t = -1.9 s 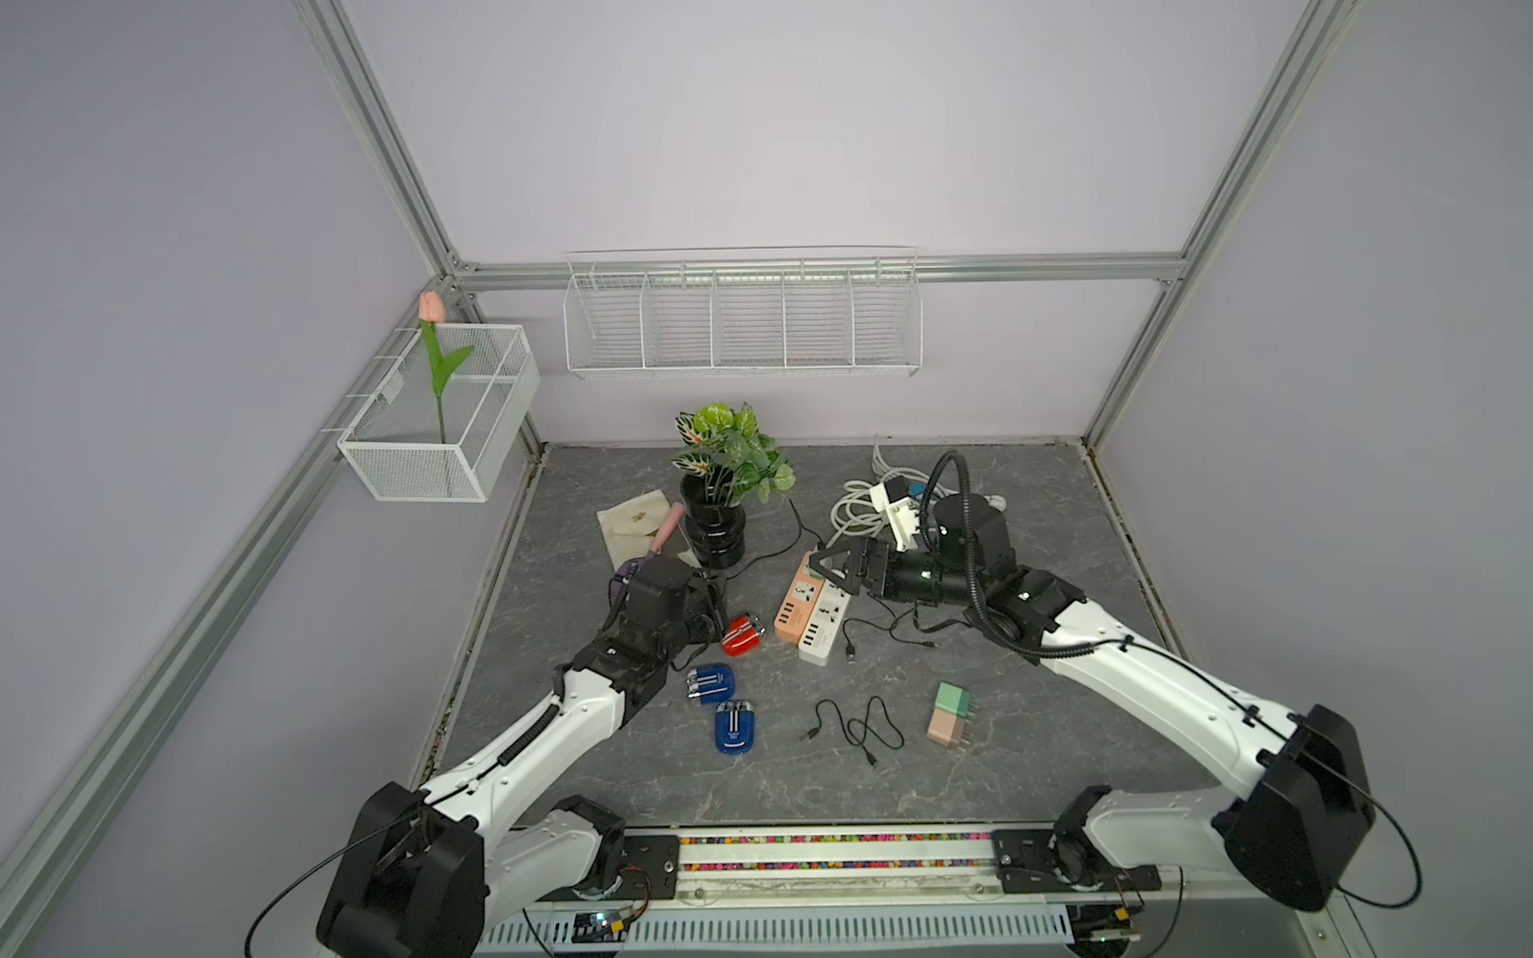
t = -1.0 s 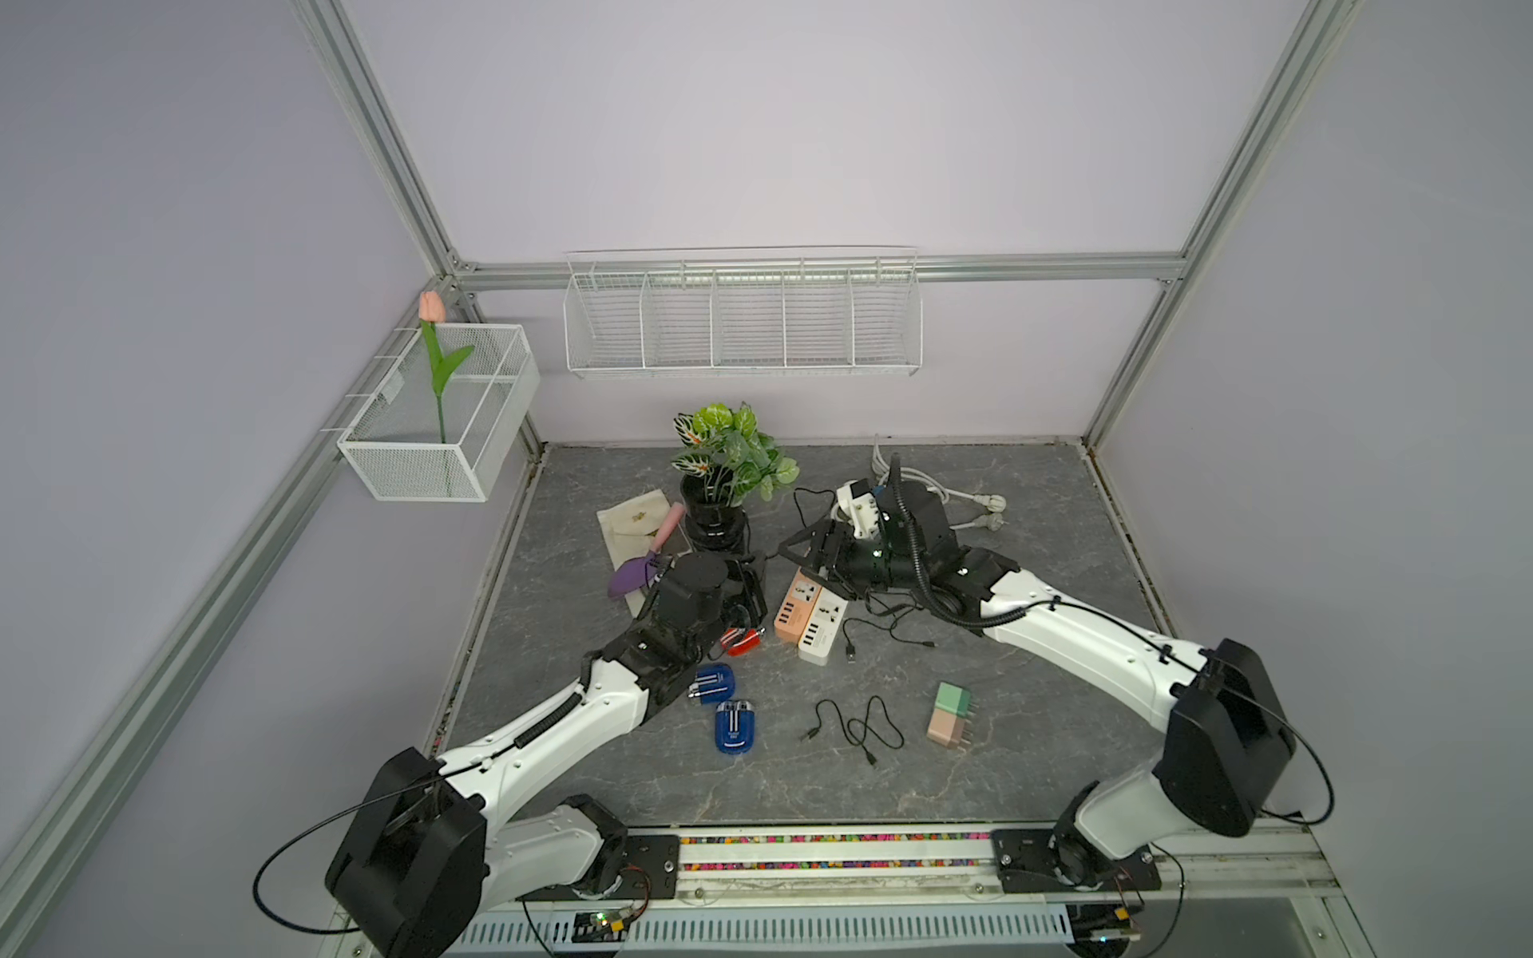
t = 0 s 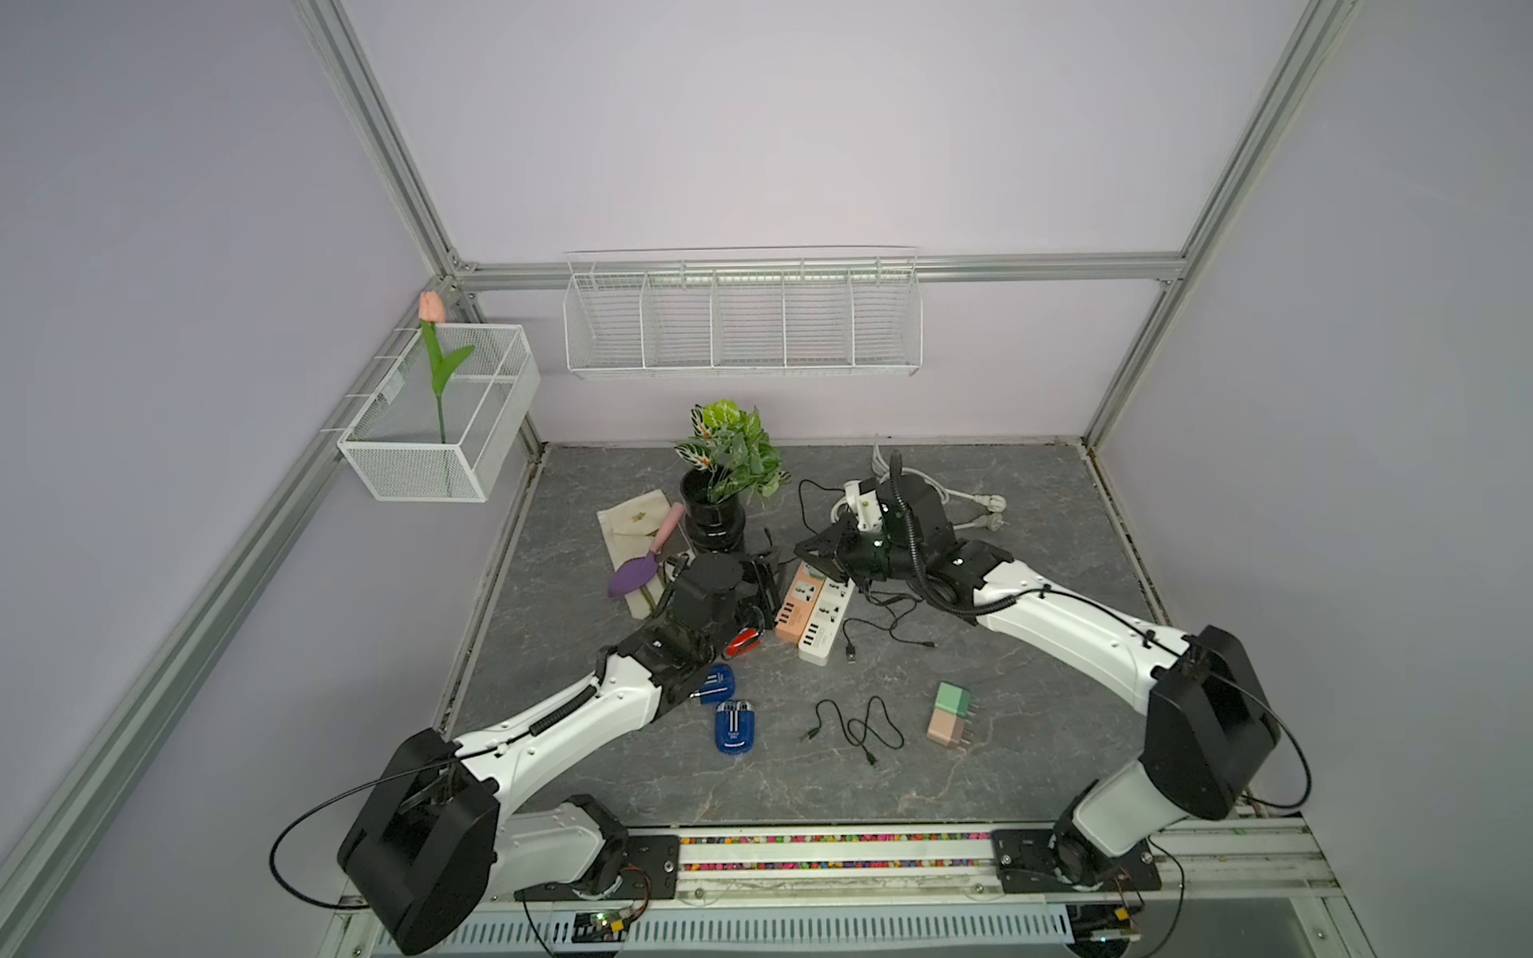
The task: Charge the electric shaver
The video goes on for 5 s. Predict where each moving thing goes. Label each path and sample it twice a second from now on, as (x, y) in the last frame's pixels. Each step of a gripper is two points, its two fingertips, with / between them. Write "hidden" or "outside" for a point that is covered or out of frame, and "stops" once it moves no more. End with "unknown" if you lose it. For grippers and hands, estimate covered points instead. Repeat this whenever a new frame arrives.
black charging cable: (810, 510) (822, 517) (826, 522) (826, 525) (827, 533) (829, 542) stops
robot's left gripper: (783, 563)/(779, 549) (745, 588)/(736, 545) (788, 589)/(784, 550) (796, 580)/(794, 561) (789, 567)/(789, 565) (790, 531)/(789, 529) (808, 525)/(808, 523) (809, 525)/(808, 523) (811, 545)/(806, 524) (812, 557)/(808, 534) (817, 549)/(816, 542)
robot's right gripper: (796, 548)/(797, 550) (827, 560)/(828, 561) (827, 565)/(828, 566) (826, 563)/(827, 564) (832, 560)/(835, 564) (826, 558)/(847, 589) (818, 524)/(826, 545) (815, 536)/(817, 540) (831, 543)/(831, 545) stops

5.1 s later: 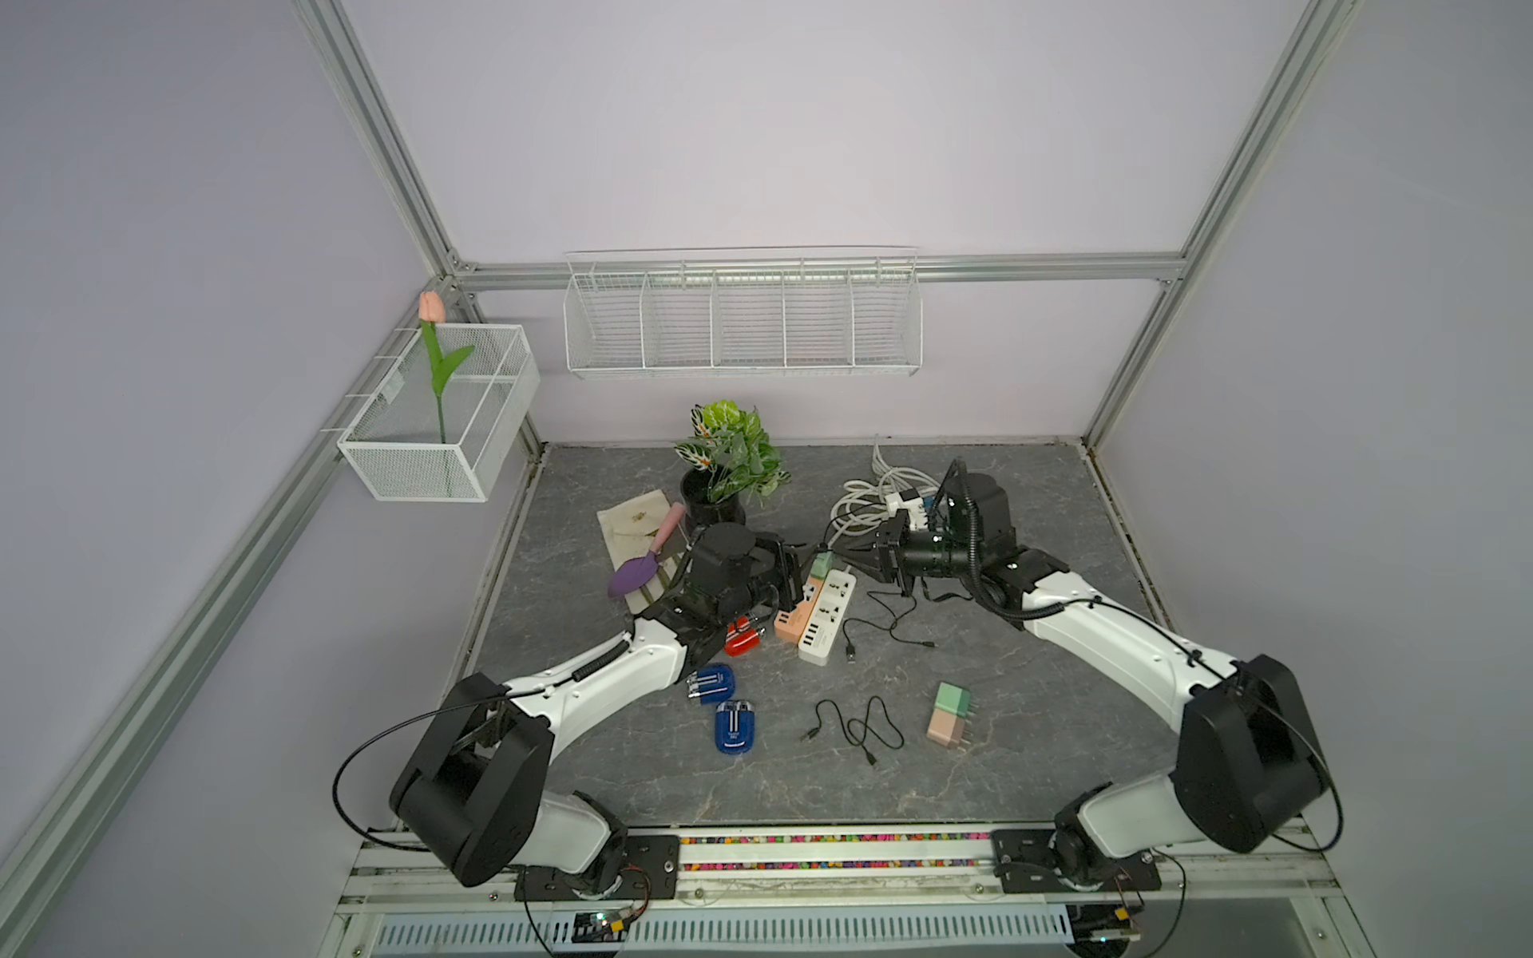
robot's left gripper: (817, 548)/(816, 543) (816, 545)/(815, 544) (814, 542)/(814, 542) (816, 544)/(816, 544) (816, 546)/(816, 545) (788, 567)/(789, 544) (726, 600)/(740, 576) (707, 621)/(754, 623) (711, 620)/(763, 642) (723, 631)/(754, 631) (710, 638)/(744, 623)

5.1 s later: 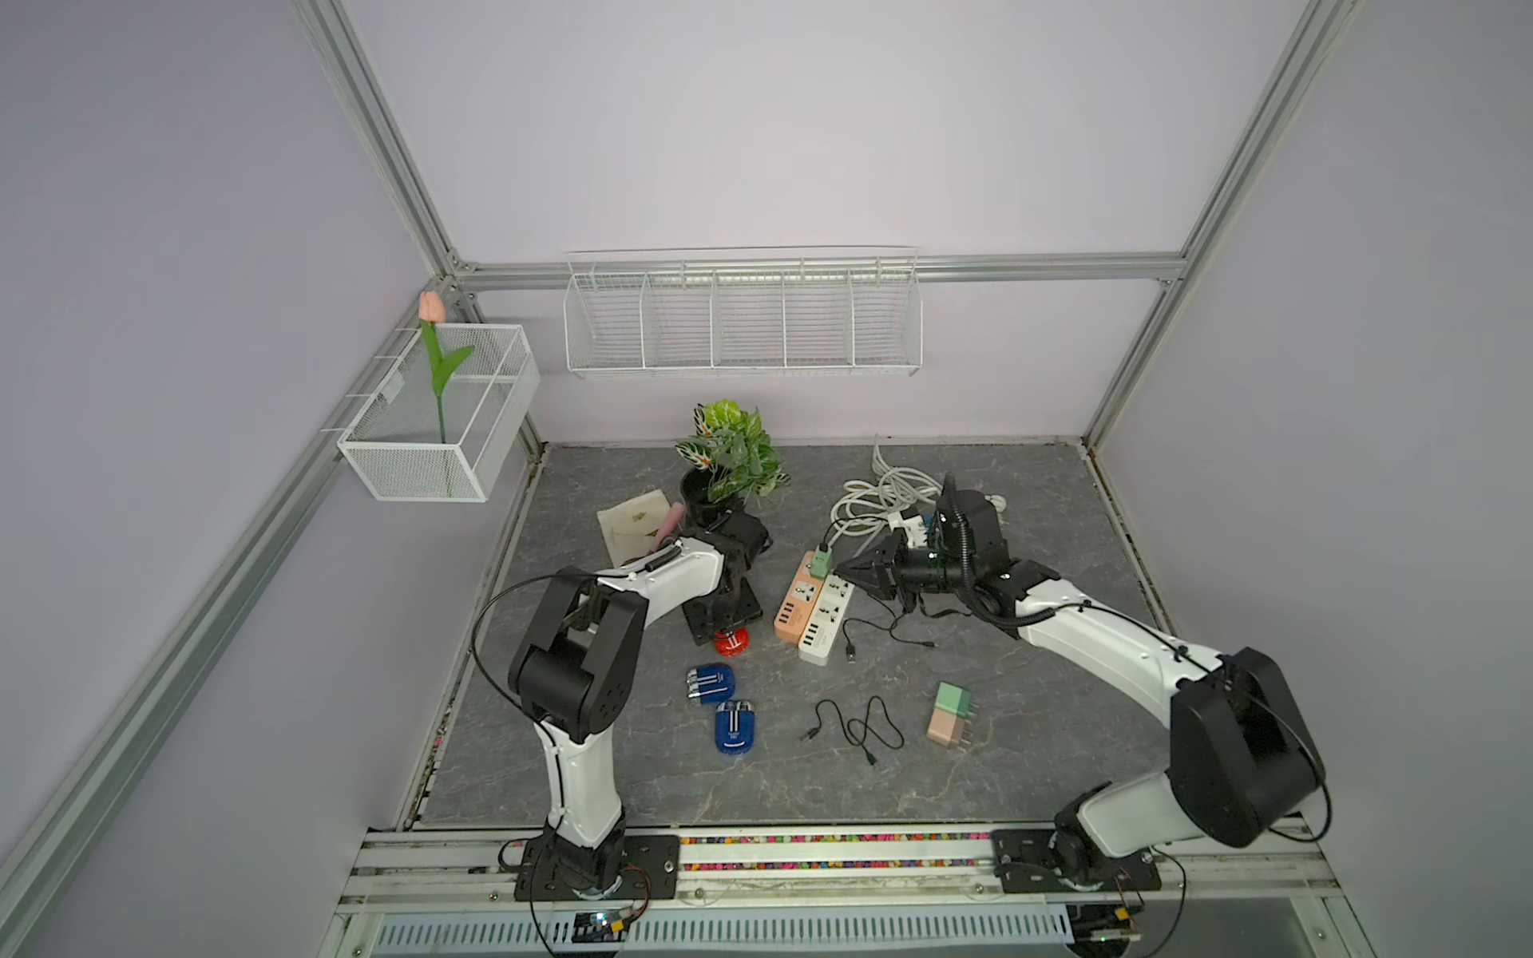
red electric shaver: (731, 635) (731, 633) (733, 630) (743, 606) stops
black charging cable: (841, 546) (839, 550) (836, 556) (822, 568) stops
robot's left gripper: (709, 638)/(744, 623) (710, 639)/(739, 623) (719, 643)/(739, 614) (735, 624)/(745, 589) (738, 625)/(747, 589) stops
robot's right gripper: (837, 569)/(838, 571) (839, 575)/(840, 577) (822, 591)/(823, 593) (782, 605)/(782, 607) (771, 605)/(771, 606) stops

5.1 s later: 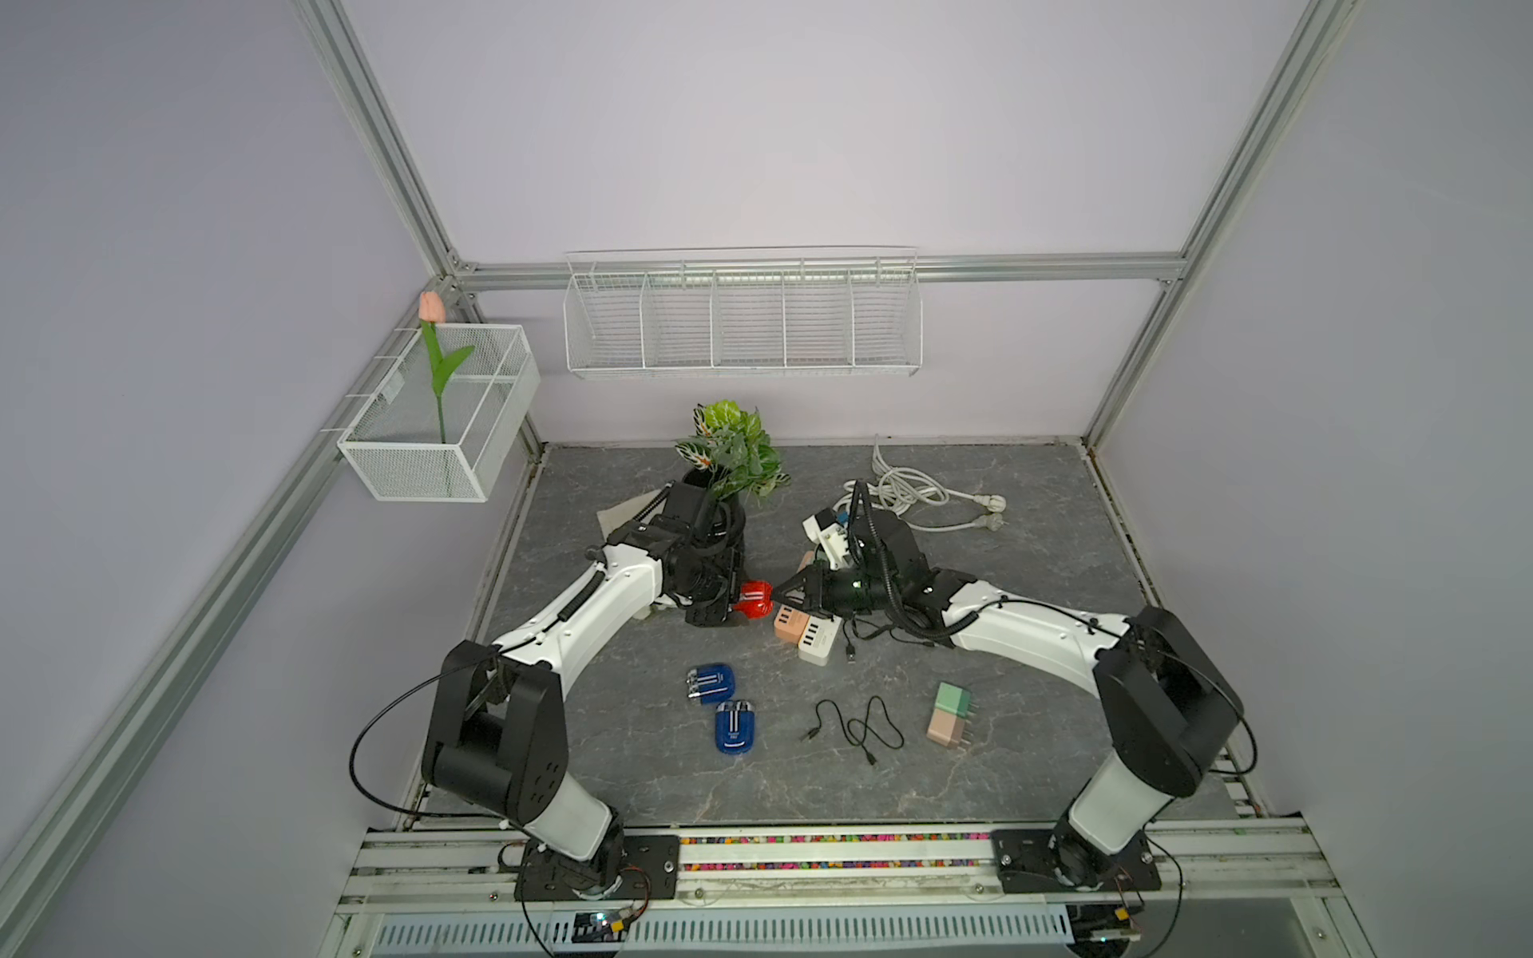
red electric shaver: (752, 599) (746, 596) (744, 595) (744, 589) (740, 583) (718, 586) (712, 589) (714, 593) (703, 599) (693, 606) (690, 611)
robot's left gripper: (748, 621)/(751, 586) (744, 621)/(746, 586) (743, 619)/(744, 584) (741, 620)/(741, 584) (737, 600)/(731, 564) (707, 608)/(697, 575) (709, 613)/(701, 582) (713, 611)/(705, 580) (694, 621)/(684, 590) (683, 628)/(672, 597) (679, 647)/(660, 597)
robot's right gripper: (771, 595)/(773, 596) (766, 595)/(767, 596) (762, 594)/(763, 594) (755, 592)/(765, 596) (793, 590)/(822, 602) (833, 569)/(864, 584) (844, 568)/(875, 584) (850, 572)/(880, 588) (863, 600)/(890, 614) (887, 568)/(913, 586) (865, 534)/(890, 555)

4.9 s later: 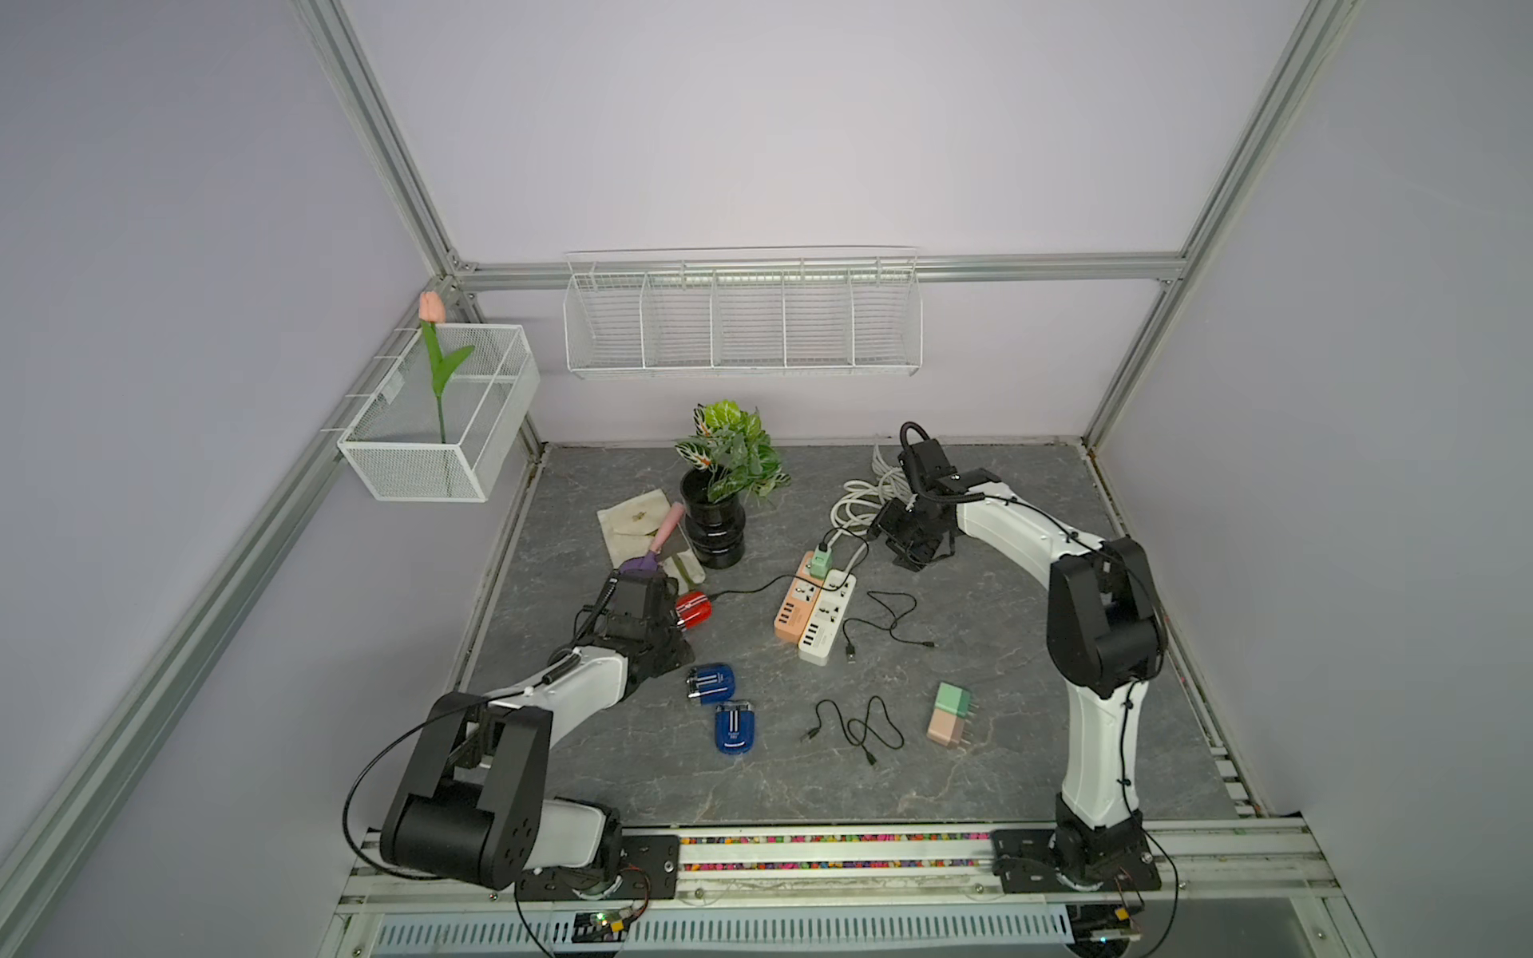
white power strip: (826, 618) (833, 621) (846, 627) (853, 654) (838, 666) stops
short black USB cable: (886, 623) (892, 626) (903, 632) (913, 639) (913, 639) (913, 639) (913, 639) (912, 638) (908, 623) (912, 578) (907, 569)
robot's left gripper: (681, 642)/(662, 593) (677, 653)/(659, 603) (672, 658)/(654, 608) (672, 660)/(655, 611) (672, 659)/(655, 611) (673, 629)/(670, 575) (747, 604)/(773, 584) (776, 618)/(801, 612) (815, 610)/(842, 610) (838, 580)/(872, 591) (863, 573)/(894, 589)
robot's right gripper: (868, 539)/(895, 560) (857, 550)/(874, 564) (881, 578)/(887, 583) (879, 601)/(881, 603) (859, 609)/(865, 615) (882, 564)/(907, 589) (914, 642)/(944, 652) (914, 636)/(933, 642) (922, 598)/(924, 598) (941, 562)/(943, 562) (937, 552)/(938, 553)

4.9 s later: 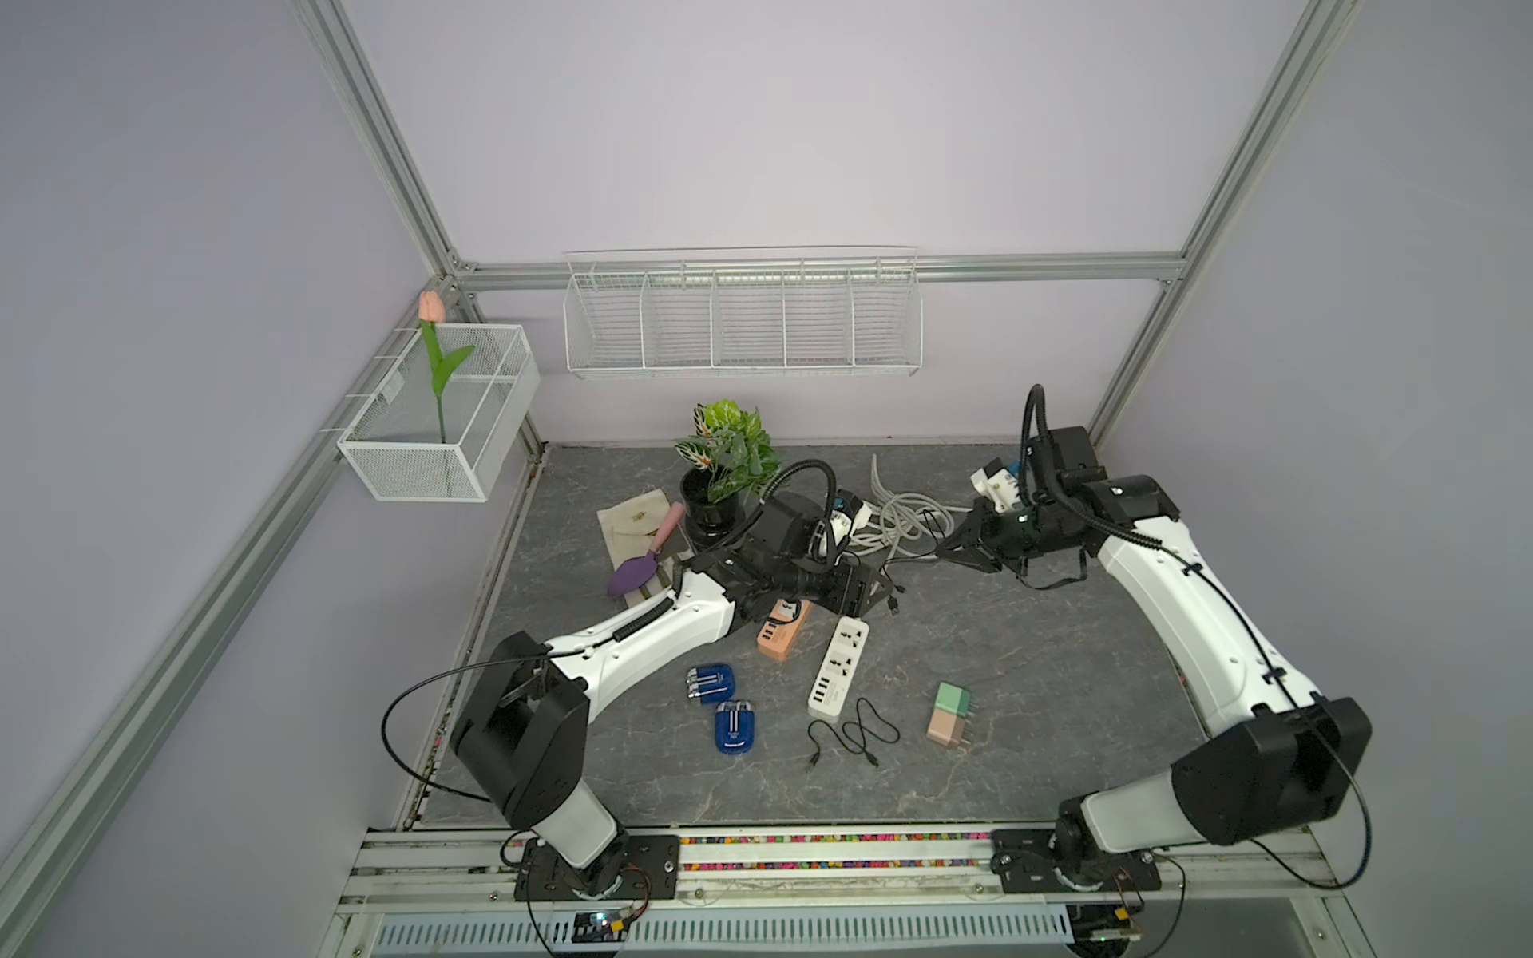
short black USB cable: (905, 570) (914, 561) (914, 538) (908, 505) (902, 471) (900, 463) (899, 462) (898, 460) (894, 464) (888, 471) (884, 479)
robot's left gripper: (860, 573)/(892, 588) (897, 572)/(903, 575) (915, 525)/(916, 525) (914, 456)/(914, 455) (919, 435)/(919, 434) (915, 433)/(915, 432) (915, 433)/(915, 433) (915, 434)/(915, 433) (915, 435)/(915, 434) (919, 447)/(920, 435) (926, 446)/(926, 444)
robot's right gripper: (938, 553)/(939, 554) (938, 546)/(939, 547) (937, 495)/(959, 524) (951, 476)/(952, 508) (944, 461)/(941, 484) (937, 451)/(935, 470) (940, 446)/(937, 469) (929, 448)/(928, 460) (932, 444)/(932, 446) stops

